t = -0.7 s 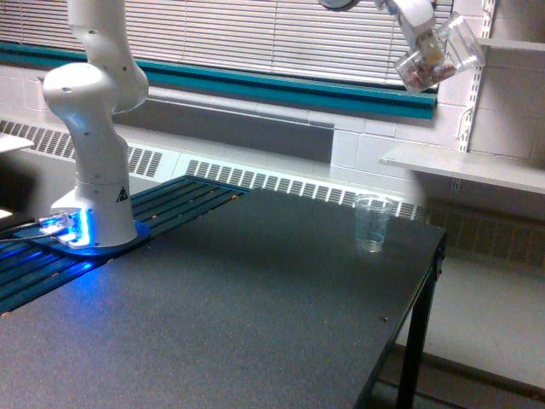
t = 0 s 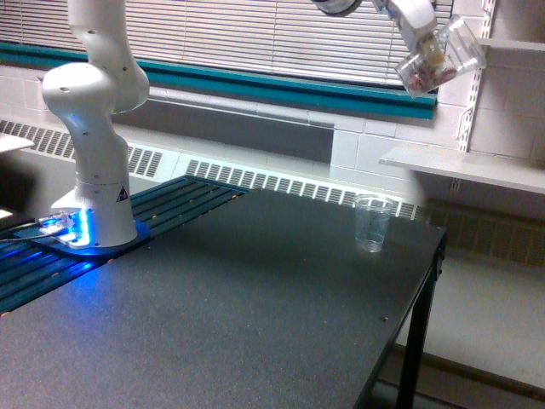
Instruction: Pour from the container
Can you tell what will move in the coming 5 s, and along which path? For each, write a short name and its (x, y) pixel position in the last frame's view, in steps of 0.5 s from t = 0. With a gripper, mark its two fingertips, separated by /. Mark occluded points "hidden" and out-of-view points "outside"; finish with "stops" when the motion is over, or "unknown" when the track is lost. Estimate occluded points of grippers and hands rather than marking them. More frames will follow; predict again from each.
clear plastic jar: (440, 56) (434, 80) (423, 103) (400, 122) (378, 135) (365, 141) (351, 147) (345, 155) (348, 163) (352, 167) (353, 169)
small reddish beads: (427, 79) (421, 101) (410, 120) (388, 136) (366, 146) (352, 151) (339, 156) (332, 163) (336, 171) (340, 174) (342, 176)
gripper: (434, 68)/(434, 69) (432, 89)/(432, 89) (419, 110)/(417, 110) (394, 131)/(393, 130) (372, 137)/(370, 136) (354, 145)/(353, 144) (345, 150)/(343, 149) (342, 159)/(340, 157) (346, 168)/(344, 166) (351, 170)/(349, 169) (351, 173)/(349, 171)

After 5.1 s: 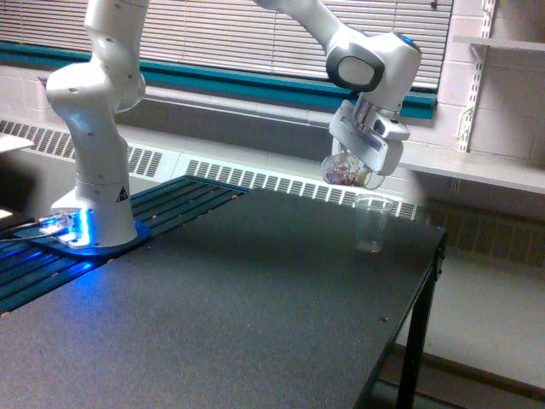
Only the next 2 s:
small reddish beads: (342, 176) (344, 177) (342, 176) (357, 198) (369, 216)

